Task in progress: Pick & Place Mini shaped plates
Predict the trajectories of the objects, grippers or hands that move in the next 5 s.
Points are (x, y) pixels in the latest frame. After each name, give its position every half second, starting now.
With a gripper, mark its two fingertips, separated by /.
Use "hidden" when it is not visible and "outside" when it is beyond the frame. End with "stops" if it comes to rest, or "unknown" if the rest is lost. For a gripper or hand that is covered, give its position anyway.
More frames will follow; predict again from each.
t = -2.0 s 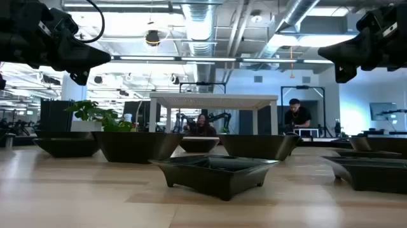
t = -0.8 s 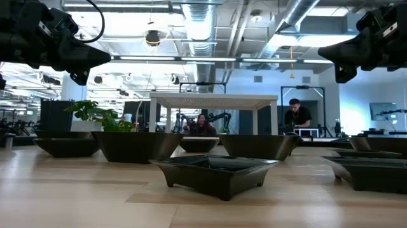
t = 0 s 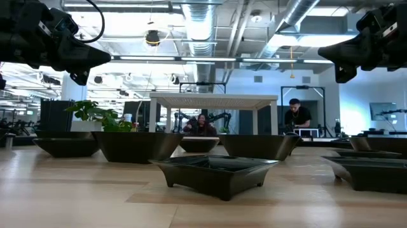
black hexagonal dish: (64, 139) (64, 139) (64, 139) (64, 139) (64, 139) (64, 139) (64, 139) (64, 139) (64, 139) (64, 139) (71, 132)
robot's left gripper: (110, 59)/(109, 58) (110, 59)/(109, 58) (110, 59)/(109, 58) (110, 59)/(109, 58) (110, 59)/(109, 58) (110, 56)/(109, 55) (119, 37)/(118, 34) (106, 68)/(103, 64) (86, 102)/(82, 99) (71, 126)/(68, 126) (62, 147)/(60, 149)
robot's right gripper: (318, 53)/(318, 54) (318, 53)/(318, 54) (318, 53)/(318, 54) (318, 53)/(318, 54) (318, 53)/(318, 54) (318, 53)/(318, 54) (318, 53)/(318, 54) (318, 53)/(318, 54) (318, 53)/(318, 54) (321, 26)/(320, 27) (326, 4)/(323, 8)

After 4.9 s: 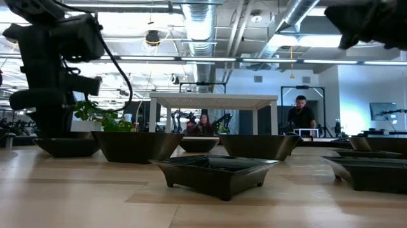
black hexagonal dish: (64, 139) (101, 101) (145, 57) (170, 80) (177, 84) (177, 88) stops
black hexagonal dish: (138, 146) (138, 146) (138, 146) (138, 146) (138, 146) (138, 146) (138, 146) (138, 146) (138, 146) (144, 130) (160, 88)
robot's left gripper: (63, 145)/(60, 147) (87, 123)/(87, 123) (151, 52)/(151, 53) (173, 88)/(173, 88) (177, 89)/(177, 89) (179, 87)/(179, 89) (181, 36)/(180, 34) (139, 65)/(126, 58) (126, 142)/(114, 143) (121, 142)/(121, 142) (164, 35)/(164, 35)
robot's right gripper: (326, 7)/(325, 9) (299, 20)/(297, 28) (267, 61)/(268, 66) (251, 70)/(253, 73) (251, 71)/(254, 73) (251, 70)/(253, 72) (250, 69)/(252, 71) (249, 68)/(251, 70) (249, 68)/(251, 70) (247, 62)/(249, 65) (244, 55)/(246, 58)

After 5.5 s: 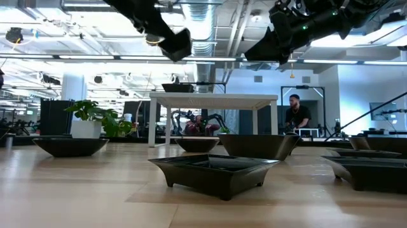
black hexagonal dish: (176, 46) (179, 69) (178, 83) (177, 87) stops
black hexagonal dish: (383, 146) (383, 146) (383, 146) (383, 146) (383, 146) (383, 146) (383, 146) (382, 146) (369, 143) (312, 129) (255, 115)
robot's left gripper: (176, 40)/(176, 40) (178, 70)/(178, 70) (177, 79)/(177, 80) (179, 76)/(179, 78) (184, 66)/(184, 68) (184, 67)/(183, 69) (184, 67)/(184, 69) (184, 67)/(184, 69) (184, 67)/(184, 69) (193, 58)/(192, 58) (202, 41)/(199, 39)
robot's right gripper: (244, 56)/(246, 59) (245, 57)/(247, 60) (245, 57)/(247, 60) (245, 60)/(247, 63) (250, 64)/(251, 69) (304, 86)/(301, 93) (406, 118)/(400, 122) outside/(405, 137) outside (350, 109)/(350, 109) (241, 84)/(241, 84)

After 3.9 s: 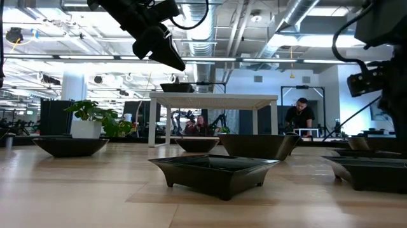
black hexagonal dish: (381, 146) (324, 132) (266, 118) (209, 104) (202, 101) (195, 99) (189, 96) (188, 93) (186, 90) (185, 83) (183, 76)
robot's left gripper: (184, 67)/(184, 69) (189, 62)/(189, 64) (202, 41)/(199, 39) (187, 66)/(184, 64) (174, 91)/(170, 89) (182, 82)/(180, 81) (182, 82)/(179, 80) (180, 84)/(177, 83) (178, 84)/(178, 83) (181, 77)/(181, 77) (189, 47)/(189, 47)
robot's right gripper: outside (377, 125)/(376, 126) (257, 82)/(257, 83) (210, 98)/(210, 98) (192, 90)/(193, 90) (195, 89)/(195, 89) (190, 87)/(190, 87) (188, 86)/(188, 86) (185, 84)/(186, 84) (210, 45)/(209, 46) (259, 69)/(257, 71)

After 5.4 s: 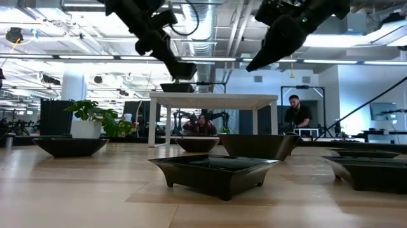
black hexagonal dish: (182, 70) (181, 76) (181, 81) (181, 87) stops
robot's left gripper: (178, 67)/(178, 67) (172, 80)/(172, 80) (174, 78)/(173, 80) (179, 58)/(177, 59) (184, 88)/(184, 88) (190, 82)/(190, 82) (185, 31)/(185, 31) (86, 61)/(74, 54) outside outside outside
robot's right gripper: (247, 69)/(247, 70) (245, 68)/(245, 69) (244, 67)/(244, 68) (244, 67)/(244, 68) (244, 67)/(244, 68) (241, 64)/(241, 65) (245, 59)/(243, 62) (250, 47)/(245, 53) (250, 48)/(245, 54) (242, 43)/(236, 45) (233, 41)/(230, 42)

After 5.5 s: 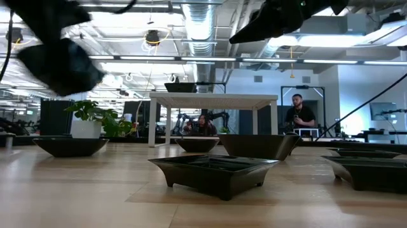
black hexagonal dish: (62, 67) (154, 57) (176, 69) (181, 78) (181, 82) (181, 86) stops
black hexagonal dish: (259, 147) (259, 147) (259, 147) (259, 147) (259, 147) (259, 147) (259, 147) (259, 147) (266, 147) (247, 134) (212, 54)
robot's left gripper: (61, 56)/(61, 56) (163, 51)/(163, 52) (180, 72)/(180, 72) (181, 78)/(181, 78) (184, 75)/(183, 77) (192, 57)/(191, 59) (171, 47)/(167, 45) (155, 64)/(149, 61) (161, 59)/(156, 56) (164, 57)/(158, 53) (151, 30)/(147, 27)
robot's right gripper: (232, 40)/(229, 42) (232, 41)/(231, 45) (239, 51)/(237, 55) (239, 51)/(237, 55) (239, 52)/(237, 55) (239, 52)/(237, 55) (251, 56)/(247, 60) (315, 121)/(296, 123) (301, 155)/(288, 151) (266, 122)/(265, 122) (221, 42)/(221, 42)

